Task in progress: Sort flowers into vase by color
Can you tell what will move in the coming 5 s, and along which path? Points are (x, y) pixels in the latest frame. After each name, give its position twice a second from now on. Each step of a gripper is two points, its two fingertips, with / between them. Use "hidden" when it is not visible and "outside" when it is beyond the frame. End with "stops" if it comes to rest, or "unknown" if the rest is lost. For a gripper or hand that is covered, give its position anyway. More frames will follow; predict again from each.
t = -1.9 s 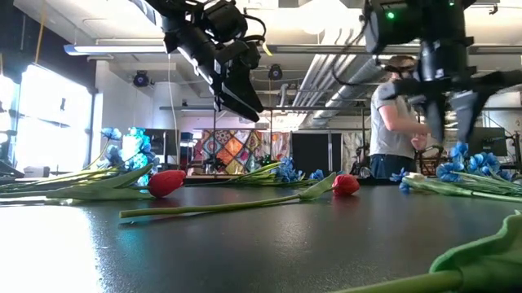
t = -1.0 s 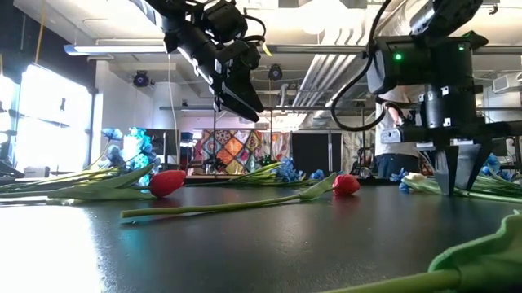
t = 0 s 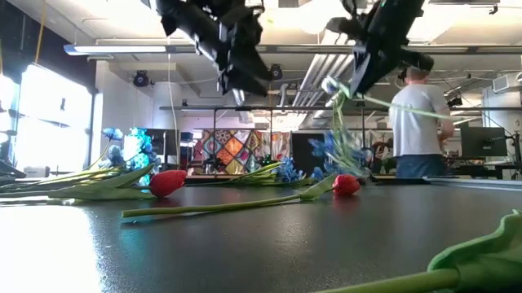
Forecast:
white tulip: (374, 100) (390, 70) (372, 55) (335, 37) (328, 29) (330, 28) (327, 29) (322, 31) hidden hidden hidden
blue flower bunch: (343, 156) (355, 160) (363, 164) (369, 164) (373, 165) (376, 168) (378, 169) stops
left gripper: (272, 79)/(267, 95) (287, 45)/(281, 64) (294, 38)/(288, 59) (303, 13)/(301, 33) (304, 0)/(304, 11) (298, 0)/(294, 3) (297, 0)/(292, 0) (300, 0)/(297, 0) (303, 0)/(301, 4) (306, 0)/(305, 7) (308, 0)/(309, 11)
right gripper: (352, 96)/(356, 94) (363, 68)/(368, 68) (344, 40)/(348, 42) (310, 6)/(314, 8) (305, 0)/(309, 0) (306, 0)/(310, 0) (308, 0)/(312, 0) (310, 0)/(314, 0) outside outside outside

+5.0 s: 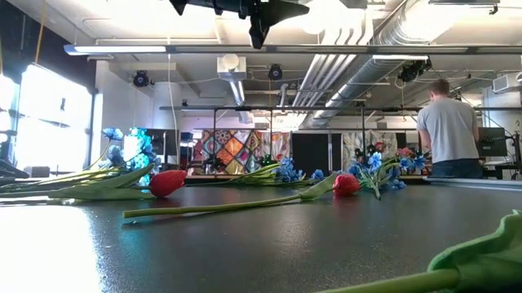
left gripper: (308, 0)/(309, 11) (310, 3)/(308, 15) (311, 6)/(307, 18) (312, 5)/(308, 17) (313, 3)/(309, 15) (313, 3)/(309, 15) (304, 30)/(299, 41) (293, 62)/(289, 72) (279, 75)/(276, 85) (265, 80)/(264, 92) (244, 90)/(244, 102)
right gripper: outside outside outside outside outside outside outside outside outside (333, 56)/(348, 57) (328, 111)/(345, 110)

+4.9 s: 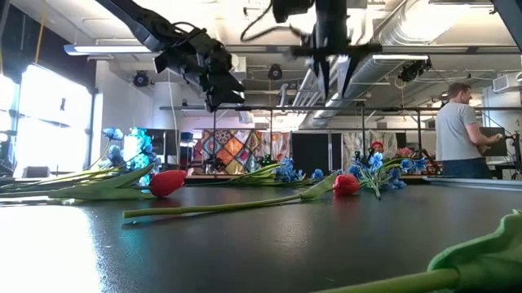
blue flower bunch: (273, 174) (273, 174) (273, 174) (273, 174) (273, 174) (273, 174) (273, 165) (272, 141) (270, 84) (256, 59) (243, 23)
left gripper: (245, 90)/(245, 101) (242, 93)/(242, 104) (241, 95)/(241, 107) (239, 102)/(237, 112) (237, 147)/(232, 153) (238, 173)/(233, 175) (237, 171)/(234, 173) (239, 147)/(236, 149) (247, 96)/(244, 99) (241, 70)/(239, 74) (238, 37)/(236, 42)
right gripper: (326, 99)/(342, 98) (337, 156)/(356, 155) (337, 173)/(353, 173) (363, 159)/(382, 158) (327, 129)/(345, 136) (319, 110)/(337, 118) (318, 100)/(335, 109) (308, 88)/(323, 100) (273, 55)/(283, 71) (268, 40)/(276, 57) (242, 27)/(250, 49)

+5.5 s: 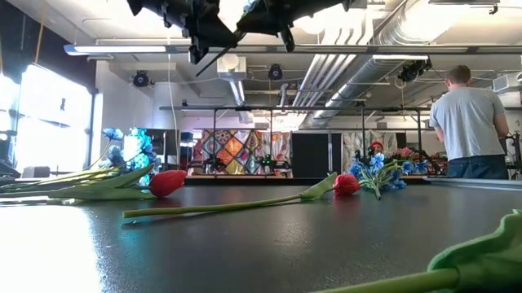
blue flower bunch: (242, 23) (245, 24) (242, 37) (231, 32) (220, 26) (216, 41) (183, 44) (154, 45) (150, 57) (151, 85) (152, 90)
left gripper: (238, 40)/(236, 46) (249, 24)/(248, 42) (225, 47)/(222, 58) (224, 47)/(221, 55) (223, 47)/(219, 53) (215, 59)/(213, 63) (180, 65)/(178, 69) (151, 70)/(149, 74) (144, 84)/(142, 88) (148, 98)/(137, 105) (149, 77)/(132, 86)
right gripper: (237, 25)/(240, 30) (240, 30)/(243, 35) (236, 46)/(239, 51) (227, 39)/(230, 44) (219, 32)/(222, 37) (224, 27)/(232, 40) (241, 42)/(251, 53) (246, 49)/(256, 58) (246, 48)/(256, 58) (275, 93)/(289, 96) (325, 138)/(343, 140)

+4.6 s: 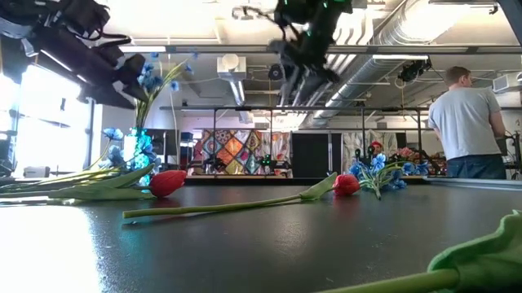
blue flower bunch: (382, 171) (382, 171) (382, 173) (345, 151) (285, 85) (260, 10) (259, 8) (258, 5) (251, 4) (223, 7) (167, 16)
left gripper: (149, 100)/(135, 108) (149, 72)/(131, 81) (147, 30)/(133, 38) (152, 8)/(145, 20) (173, 0)/(177, 10) (219, 0)/(221, 4) (235, 0)/(235, 2) (251, 0)/(250, 0) (248, 0)/(247, 0) (221, 0)/(220, 0) (169, 7)/(166, 8)
right gripper: (282, 104)/(297, 106) (335, 146)/(355, 149) (364, 182)/(383, 181) (339, 164)/(351, 165) (290, 88)/(296, 89) (256, 0)/(260, 1) (255, 0)/(259, 0) (255, 0)/(258, 0) (263, 0)/(265, 0) (276, 7)/(278, 10) (291, 20)/(293, 31)

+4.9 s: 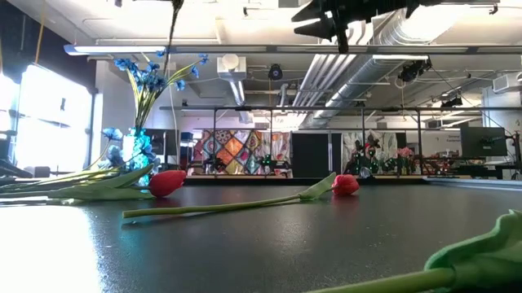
blue flower bunch: (175, 12) (135, 29) (117, 33) (120, 42) (137, 61) (147, 80) (150, 83) (137, 87) stops
left gripper: (177, 0)/(175, 0) (137, 36)/(130, 40) (122, 48)/(115, 52) (127, 60)/(120, 64) (141, 73)/(135, 77) (159, 85)/(139, 91) (157, 65)/(137, 75) (144, 57)/(133, 63) (123, 85)/(116, 98) (81, 124)/(73, 139) (62, 178)/(53, 183)
right gripper: (291, 20)/(294, 31) (290, 21)/(293, 32) (291, 28)/(294, 38) (292, 31)/(295, 40) (293, 31)/(295, 41) (293, 33)/(295, 43) (293, 33)/(295, 43) (293, 31)/(295, 42) (293, 32)/(296, 43) (296, 40)/(299, 52) (297, 43)/(300, 55)

